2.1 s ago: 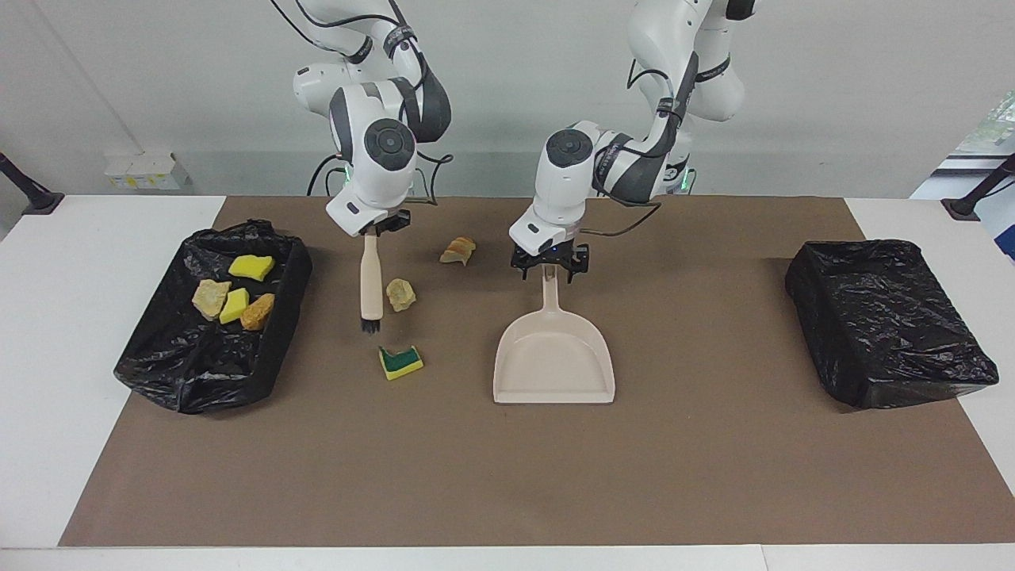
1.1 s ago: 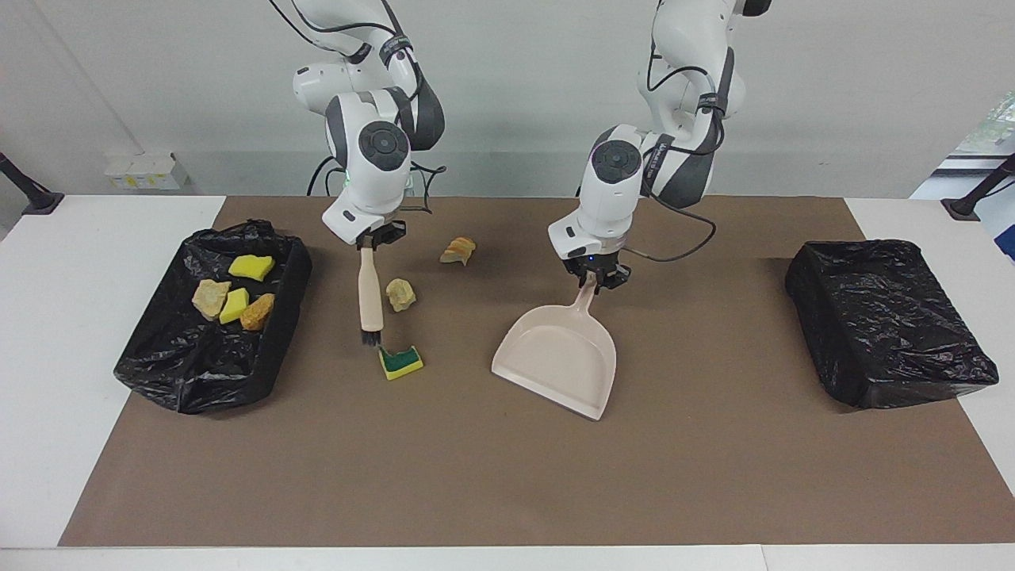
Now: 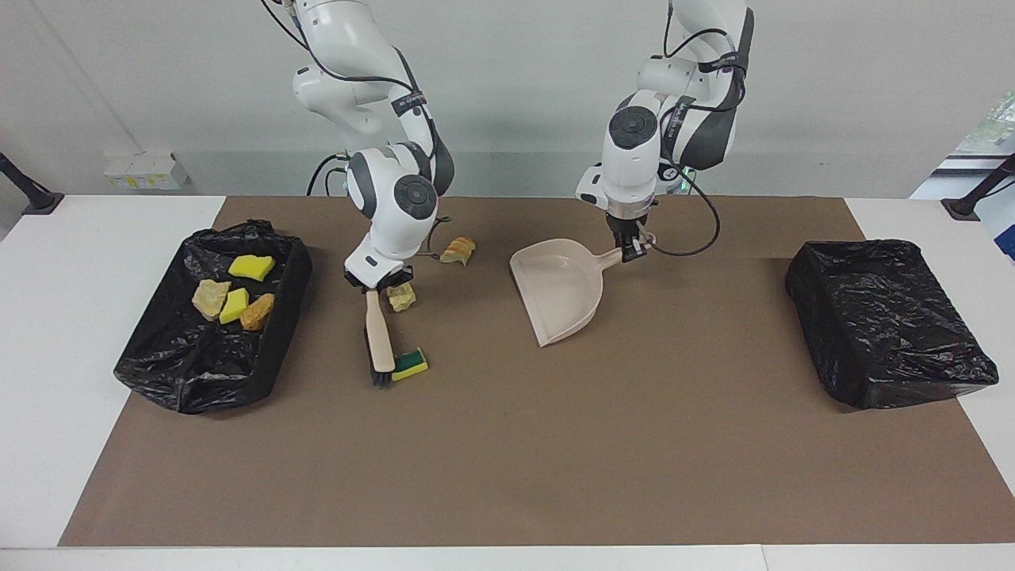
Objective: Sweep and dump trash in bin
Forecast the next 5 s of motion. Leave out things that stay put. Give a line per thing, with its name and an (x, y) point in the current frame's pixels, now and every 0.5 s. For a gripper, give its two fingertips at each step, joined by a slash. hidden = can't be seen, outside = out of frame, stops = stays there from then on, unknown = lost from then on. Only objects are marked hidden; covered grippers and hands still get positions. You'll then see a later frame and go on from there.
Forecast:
beige hand brush: (377, 336) (428, 322) (466, 308) (507, 290) (536, 269) (470, 272) (394, 278) (402, 275) (445, 263) (440, 242) (446, 235)
beige dustpan: (560, 287) (568, 278) (583, 290) (584, 289) (584, 289) (584, 285) (584, 281) (581, 269) stops
yellow and green sponge: (408, 363) (462, 349) (499, 332) (567, 297) (593, 287) (587, 291) (583, 295) (578, 283) stops
pale bread piece: (400, 295) (400, 295) (400, 295) (400, 295) (400, 295) (400, 295) (400, 295) (413, 288) (461, 278) (473, 276) (473, 276)
robot's left gripper: (621, 250)/(627, 260) (629, 244)/(634, 255) (645, 255)/(652, 266) (645, 255)/(652, 266) (646, 256)/(652, 266) (649, 257)/(654, 268) (649, 251)/(654, 261) (643, 239)/(648, 249) stops
robot's right gripper: (365, 291)/(377, 291) (410, 281)/(421, 280) (440, 271)/(451, 268) (479, 255)/(489, 252) (505, 237)/(515, 232) (438, 217)/(449, 214) (379, 229)/(391, 229) (396, 232)/(407, 234) (453, 219)/(463, 221) (440, 196)/(451, 198) (448, 187)/(457, 189)

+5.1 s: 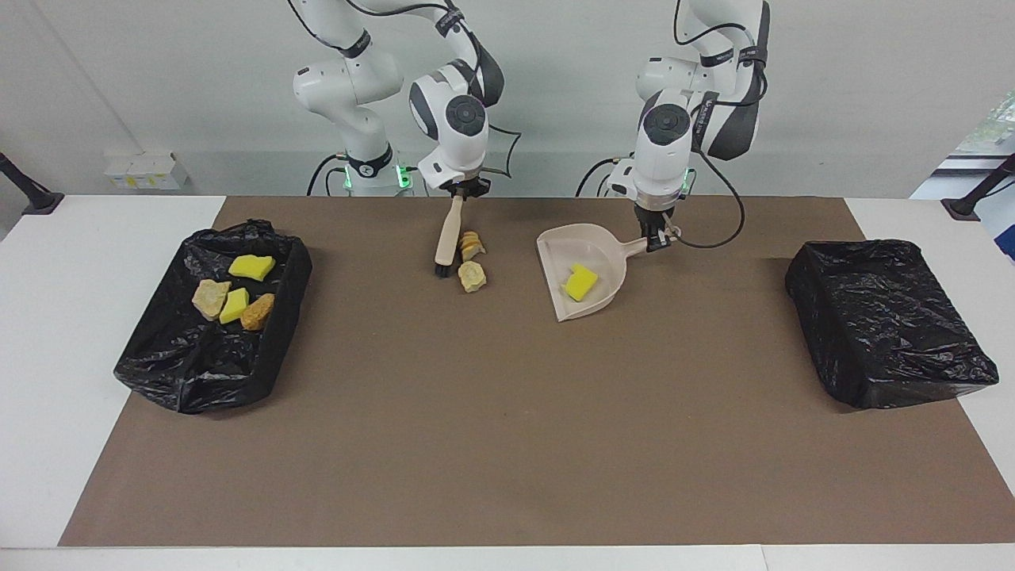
beige hand brush: (449, 235) (480, 258) (519, 258) (546, 245) (542, 249) (516, 275) (547, 264) (555, 253) (516, 259) (514, 248) (531, 234)
beige dustpan: (584, 268) (585, 270) (591, 272) (593, 273) (593, 273) (594, 275) (595, 280) (597, 281) (640, 286) (706, 287) (797, 284)
yellow and green sponge: (580, 282) (582, 284) (587, 285) (591, 287) (592, 289) (592, 291) (594, 295) (599, 297) (641, 302) (708, 303) (794, 300)
pale bread piece: (473, 276) (499, 288) (538, 297) (546, 299) (542, 300) (544, 299) (555, 293) (577, 281) (615, 285) (677, 284) (759, 282)
brown croissant piece: (471, 244) (500, 261) (534, 264) (572, 262) (599, 260) (598, 262) (599, 265) (603, 268) (647, 272) (714, 272) (798, 268)
robot's left gripper: (646, 240)/(651, 250) (648, 241)/(653, 251) (653, 242)/(658, 252) (654, 242)/(660, 253) (654, 242)/(660, 253) (653, 244)/(659, 254) (654, 245)/(661, 255) (656, 247)/(662, 257) (687, 258)/(693, 268) (780, 252)/(789, 263) (884, 248)/(897, 259)
robot's right gripper: (454, 195)/(464, 197) (484, 220)/(494, 222) (510, 224)/(520, 223) (535, 213)/(545, 209) (510, 205)/(520, 201) (491, 240)/(501, 237) (530, 215)/(540, 212) (535, 209)/(545, 206) (481, 215)/(492, 213) (502, 205)/(513, 204) (536, 201)/(546, 200)

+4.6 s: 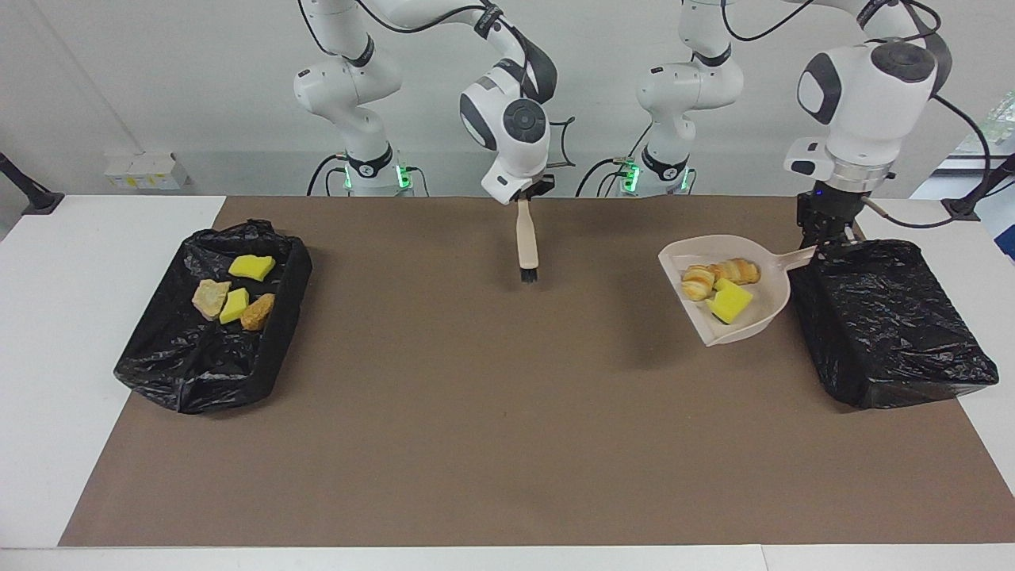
beige dustpan: (728, 285) (817, 284) (906, 282) (949, 271) (960, 258) (886, 268) (745, 317) (645, 349) (583, 358) (554, 354) (536, 347)
yellow and green sponge: (730, 301) (813, 299) (897, 297) (891, 308) (879, 314) stops
pale bread piece: (698, 282) (777, 282) (856, 281) (849, 292) (837, 297) stops
brown croissant piece: (736, 271) (816, 267) (897, 262) (877, 275) (853, 284) stops
robot's left gripper: (805, 251)/(814, 262) (911, 244)/(924, 255) (1003, 225)/outside outside outside (980, 212)/(991, 226) (821, 265)/(831, 277) (678, 289)/(692, 297) (587, 284)/(602, 287) (542, 283)/(556, 285) (536, 281)/(550, 282)
robot's right gripper: (515, 199)/(526, 199) (533, 202)/(543, 202) (525, 196)/(539, 195) (508, 199)/(546, 198) (456, 226)/(498, 220) (392, 245)/(437, 234) (338, 258)/(384, 246) (266, 270)/(318, 263) (217, 230)/(275, 226) (216, 200)/(272, 204) (231, 204)/(286, 207)

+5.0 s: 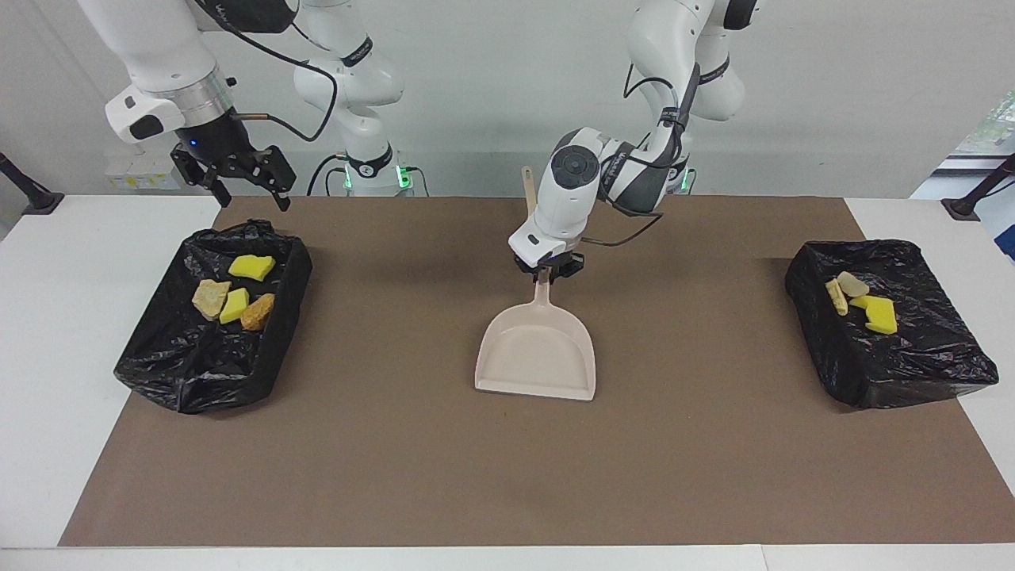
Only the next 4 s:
robot's left gripper: (536, 281)/(550, 282) (531, 278)/(570, 282) (608, 274)/(653, 273) (705, 209)/(756, 213) (781, 178)/(838, 183) (792, 193)/(851, 198) stops
robot's right gripper: (230, 203)/(285, 207) (236, 206)/(293, 208) (216, 205)/(272, 207) (203, 202)/(259, 206) stops

